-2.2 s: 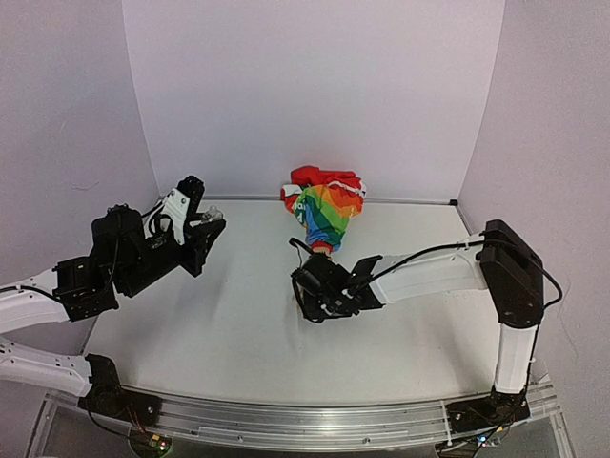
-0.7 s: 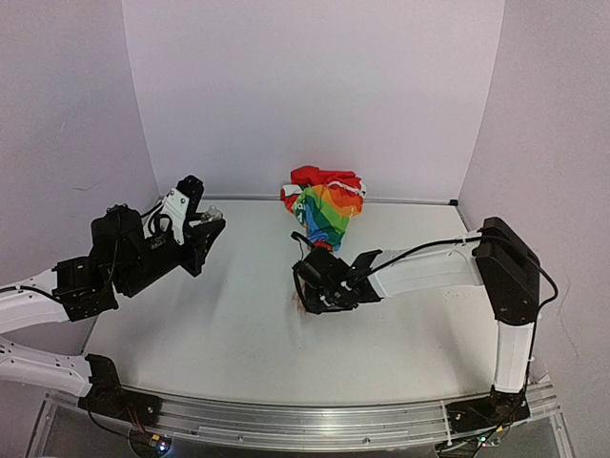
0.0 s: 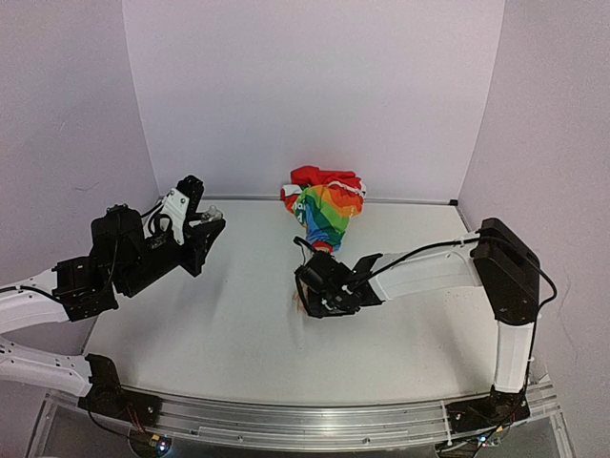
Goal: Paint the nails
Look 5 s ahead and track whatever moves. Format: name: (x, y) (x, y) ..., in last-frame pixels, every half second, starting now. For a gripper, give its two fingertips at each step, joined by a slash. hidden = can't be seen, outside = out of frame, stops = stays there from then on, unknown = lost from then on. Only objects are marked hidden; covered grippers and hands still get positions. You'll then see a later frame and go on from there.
clear nail polish bottle: (213, 215) (213, 215) (213, 214) (213, 214) (213, 214) (213, 214) (213, 214) (216, 220) (225, 235) (251, 277) (264, 284)
white polish cap with brush: hidden hidden hidden hidden hidden hidden hidden hidden (320, 269) (308, 259) (286, 247)
left gripper: (224, 221)/(213, 218) (224, 221)/(213, 217) (224, 220)/(213, 217) (224, 220)/(213, 217) (224, 220)/(213, 217) (224, 220)/(213, 217) (224, 220)/(213, 217) (228, 227)/(217, 222) (238, 242)/(227, 235) (264, 285)/(254, 275) (276, 294)/(268, 282)
right gripper: (312, 302)/(307, 299) (313, 306)/(309, 303) (310, 294)/(305, 290) (310, 297)/(306, 293) (311, 299)/(306, 295) (310, 299)/(306, 295) (309, 300)/(304, 296) (311, 293)/(306, 289) (319, 273)/(315, 268) (304, 256)/(302, 251) (282, 246)/(280, 240)

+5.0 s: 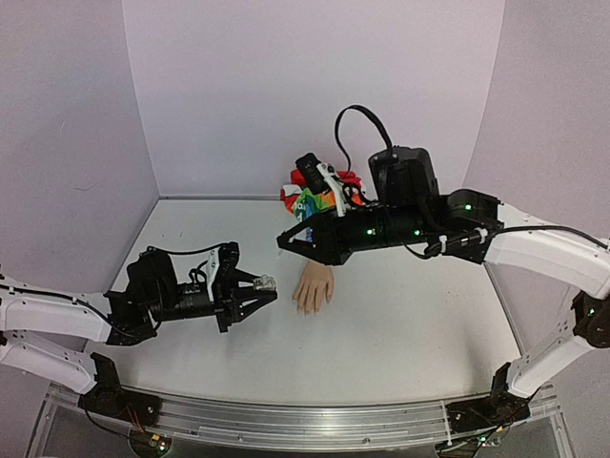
clear nail polish bottle: (265, 284) (267, 283) (268, 283) (268, 285) (268, 287) (270, 299) (265, 313) (248, 273) (251, 259) (257, 263) (271, 283)
white polish cap with brush: (285, 246) (275, 261) (274, 260) (273, 266) (272, 274) (270, 289) (267, 306) hidden (253, 243) (255, 250) (267, 269)
left gripper: (276, 295)/(269, 282) (278, 292)/(271, 281) (279, 294)/(272, 281) (279, 295)/(272, 283) (279, 297)/(272, 285) (281, 309)/(272, 297) (275, 322)/(268, 310) (260, 280)/(250, 272) (263, 266)/(253, 258) (273, 272)/(261, 262) (283, 296)/(274, 281)
right gripper: (280, 245)/(278, 239) (270, 261)/(268, 256) (269, 259)/(267, 253) (268, 265)/(266, 260) (267, 275)/(264, 270) (266, 293)/(264, 288) (260, 305)/(259, 300) (251, 264)/(247, 260) (264, 267)/(253, 254) (275, 267)/(273, 255) (264, 269)/(263, 252)

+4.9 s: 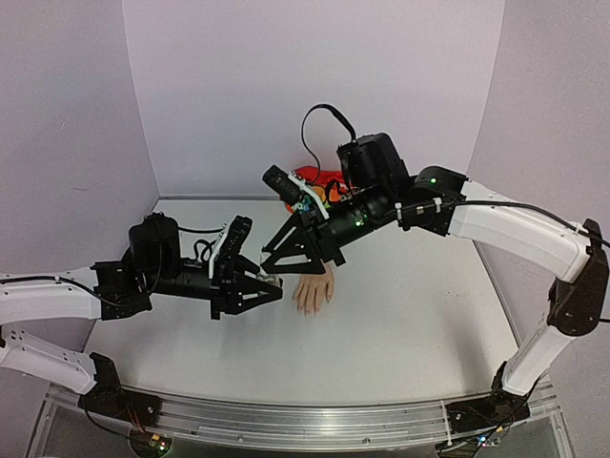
clear nail polish bottle: (270, 281) (273, 290) (270, 293) (255, 277) (259, 269) (264, 270) (271, 288) (274, 298) (273, 299) (262, 280) (252, 261)
white polish cap with brush: (266, 266) (269, 277) (267, 279) (257, 265) (259, 257) (264, 258) (269, 274) (272, 285) (270, 286) hidden hidden
left gripper: (282, 293)/(274, 279) (284, 304)/(276, 287) (282, 307)/(274, 290) (269, 286)/(258, 274) (272, 278)/(261, 267) (277, 280)/(267, 269) (282, 301)/(274, 285) (285, 312)/(277, 295) (282, 313)/(275, 296) (273, 292)/(266, 278) (265, 271)/(256, 260)
right gripper: (264, 269)/(264, 250) (264, 270)/(261, 256) (259, 271)/(256, 262) (256, 258)/(254, 250) (266, 264)/(259, 254) (278, 271)/(270, 260) (276, 279)/(273, 268) (268, 284)/(265, 270) (263, 280)/(259, 270) (259, 266)/(255, 257) (255, 252)/(251, 244)

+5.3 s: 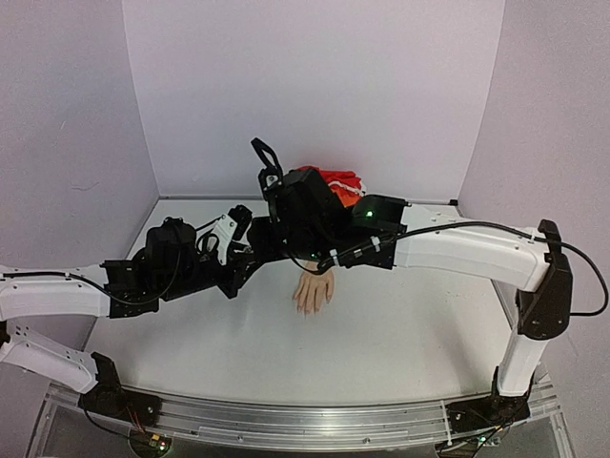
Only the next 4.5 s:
clear nail polish bottle: (247, 251) (260, 264) (274, 285) (274, 290) (271, 284) (267, 273) hidden (257, 257) (268, 288) (268, 291)
white polish cap with brush: hidden (261, 250) (271, 270) (271, 277) (269, 271) (264, 261) hidden (256, 242) (265, 272) (265, 277)
left gripper: (260, 260)/(251, 251) (273, 274)/(263, 262) (284, 298)/(277, 283) (284, 304)/(277, 288) (282, 297)/(275, 282) (274, 276)/(266, 264) (262, 250)/(253, 242) (268, 266)/(259, 256) (278, 302)/(272, 286) (278, 305)/(272, 288)
right gripper: (253, 244)/(249, 238) (270, 264)/(260, 247) (273, 271)/(269, 252) (266, 272)/(261, 259) (263, 263)/(258, 254) (258, 250)/(255, 241) (259, 242)/(250, 230) (266, 257)/(253, 237) (268, 272)/(262, 252) (263, 273)/(255, 259)

